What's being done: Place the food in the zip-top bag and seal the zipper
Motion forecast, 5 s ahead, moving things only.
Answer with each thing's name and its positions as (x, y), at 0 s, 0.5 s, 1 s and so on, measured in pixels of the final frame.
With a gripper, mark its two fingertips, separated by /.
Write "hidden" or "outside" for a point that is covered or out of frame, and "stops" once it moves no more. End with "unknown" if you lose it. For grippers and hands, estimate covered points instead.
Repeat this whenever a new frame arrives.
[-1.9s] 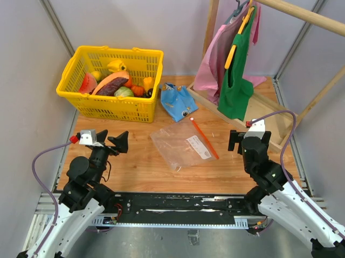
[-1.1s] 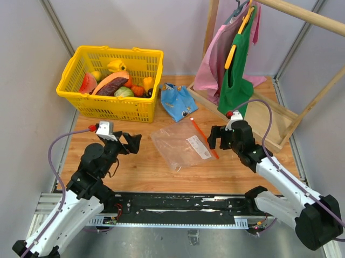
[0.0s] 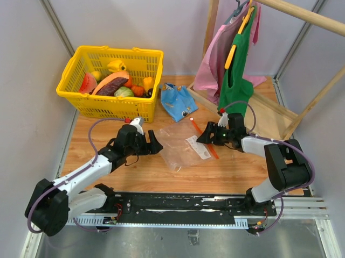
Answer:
clear zip-top bag with orange zipper: (183, 144) (182, 143) (182, 142) (184, 139) (194, 129) (194, 127) (187, 130) (182, 131) (181, 131) (181, 133) (181, 134)
robot's left gripper: (149, 148)/(162, 147) (153, 150)/(163, 149) (155, 149)/(163, 149) (148, 145)/(162, 144) (146, 133)/(161, 131) (153, 131)/(164, 125) (161, 132)/(168, 125) (165, 133)/(171, 128) (170, 130)/(170, 130) stops
robot's right gripper: (197, 140)/(207, 141) (195, 138)/(200, 138) (192, 138)/(193, 139) (196, 132)/(197, 132) (199, 122)/(200, 121) (187, 130)/(187, 129) (177, 135)/(177, 134) (172, 137)/(172, 136) (169, 138)/(170, 137) (169, 135)/(175, 128) (171, 136)/(180, 126)

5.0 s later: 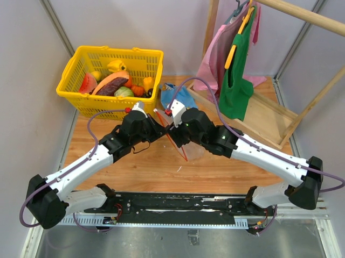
clear zip-top bag with orange zipper: (181, 134) (181, 134) (182, 131) (185, 131) (187, 132) (188, 132) (193, 132) (201, 132) stops
robot's left gripper: (168, 130)/(168, 130) (168, 130)/(168, 130) (166, 131)/(166, 131) (165, 132)/(165, 132) (164, 134)/(164, 134) (163, 134)/(163, 134) (162, 131)/(166, 130) (147, 110)/(162, 109) (116, 84)/(137, 82) (106, 75)/(125, 76) (111, 82)/(128, 85)
robot's right gripper: (171, 136)/(180, 126) (174, 135)/(181, 128) (191, 124)/(191, 124) (205, 117)/(205, 117) (202, 124)/(205, 122) (204, 124)/(207, 122) (206, 123)/(206, 122) (210, 123)/(211, 122) (211, 123)/(211, 123) (208, 124)/(209, 124) (207, 125)/(207, 125)

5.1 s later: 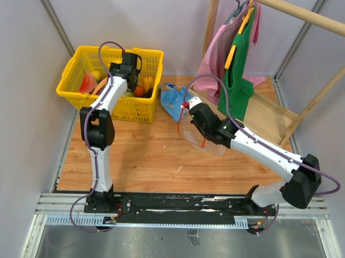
yellow bell pepper: (116, 66) (115, 66) (115, 66) hidden hidden hidden hidden (103, 68) hidden hidden (103, 68)
robot's left gripper: (109, 83)/(126, 86) (111, 80)/(118, 81) (114, 77)/(114, 77) (103, 66)/(115, 67) (107, 79)/(122, 83) (106, 79)/(119, 82) (100, 77)/(111, 77) (92, 75)/(100, 74) (89, 75)/(102, 73) (87, 78)/(100, 75) (86, 75)/(89, 74)
robot's right gripper: (207, 125)/(207, 125) (207, 125)/(207, 124) (207, 124)/(207, 124) (205, 125)/(205, 125) (204, 126)/(204, 125) (203, 127)/(203, 127) stops

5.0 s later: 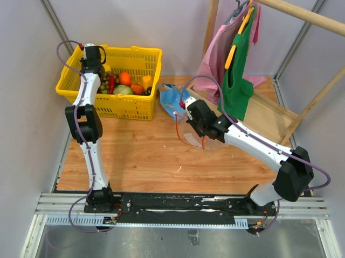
clear zip-top bag with orange zipper: (199, 131) (199, 131) (198, 130) (197, 131) (195, 130) (193, 129) (192, 130) (190, 132) (191, 133) (192, 134) (192, 135)
dark red and orange meat slab: hidden (88, 72) (90, 62) (102, 58) (140, 70) (162, 86) (170, 95) (176, 105) (180, 116) (182, 126) (186, 130)
robot's left gripper: (87, 75)/(90, 75) (85, 65)/(88, 65) (88, 55)/(92, 54) (100, 52)/(103, 51) (138, 64)/(141, 64) (159, 78)/(161, 78) (168, 89)/(170, 88) (174, 99)/(176, 99) (180, 111)/(182, 110) (180, 120)/(183, 119) (176, 120)/(185, 118)
robot's right gripper: (200, 128)/(201, 127) (200, 127)/(200, 127) (200, 126)/(200, 126) (200, 125)/(200, 125) (198, 125)/(198, 125) (195, 126)/(196, 126) (192, 125)/(192, 125) (191, 125)/(191, 125) (190, 124)/(191, 124) (192, 122)/(192, 122) (189, 125)/(190, 125)

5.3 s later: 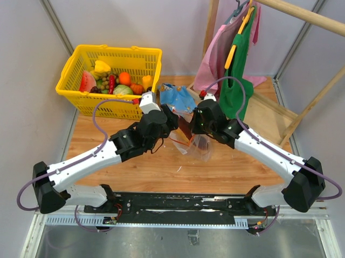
clear zip-top bag with orange zipper: (191, 136) (191, 137) (190, 135) (189, 136) (188, 137) (189, 137) (192, 134) (194, 133) (195, 132) stops
dark red and orange meat slab: (189, 133) (189, 134) (188, 134) (186, 137) (185, 140) (186, 139) (190, 135) (193, 133) (193, 132) stops
robot's left gripper: (166, 118)/(177, 115) (160, 128)/(169, 125) (172, 126)/(172, 126) (181, 118)/(181, 118) (179, 125)/(179, 125) (178, 125)/(178, 125) (177, 124)/(177, 124) (169, 121)/(179, 121) (137, 98)/(154, 96) (110, 84)/(128, 79) (100, 84)/(116, 79)
robot's right gripper: (189, 126)/(189, 126) (188, 127)/(188, 127) (188, 126)/(188, 126) (197, 121)/(198, 121) (193, 124)/(199, 122) (196, 121)/(201, 119) (202, 117)/(202, 117) (203, 117)/(203, 117) (205, 117)/(205, 117) (206, 117)/(206, 117) (208, 115)/(209, 115)

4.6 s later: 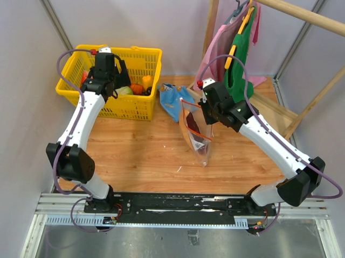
clear zip-top bag with orange zipper: (196, 131) (197, 131) (198, 131) (198, 131) (199, 130) (207, 126) (205, 128) (202, 130) (200, 133) (198, 134) (197, 134)
dark red and orange meat slab: (194, 132) (195, 131) (195, 131) (195, 131) (197, 130) (207, 124) (206, 126) (203, 129) (201, 130) stops
red chili pepper: hidden (112, 87) (112, 87) (112, 85) (112, 78) (119, 73) (147, 85) (160, 97) (168, 104) (183, 115) (187, 125)
robot's left gripper: (107, 84)/(125, 80) (100, 84)/(115, 80) (106, 88)/(114, 87) (109, 88)/(113, 87) (109, 72)/(113, 71) (119, 70)/(122, 68) (149, 81)/(151, 79) (162, 94)/(164, 91) (169, 100)/(171, 98) (184, 111)/(186, 108) (189, 123)/(192, 121)
robot's right gripper: (207, 116)/(207, 116) (208, 115)/(209, 115) (208, 115)/(208, 115) (208, 115)/(208, 115) (209, 114)/(209, 114) (211, 111)/(212, 110) (211, 113)/(212, 113) (206, 116)/(206, 116) (201, 118)/(201, 118) (197, 120)/(197, 120) (197, 119)/(197, 119)

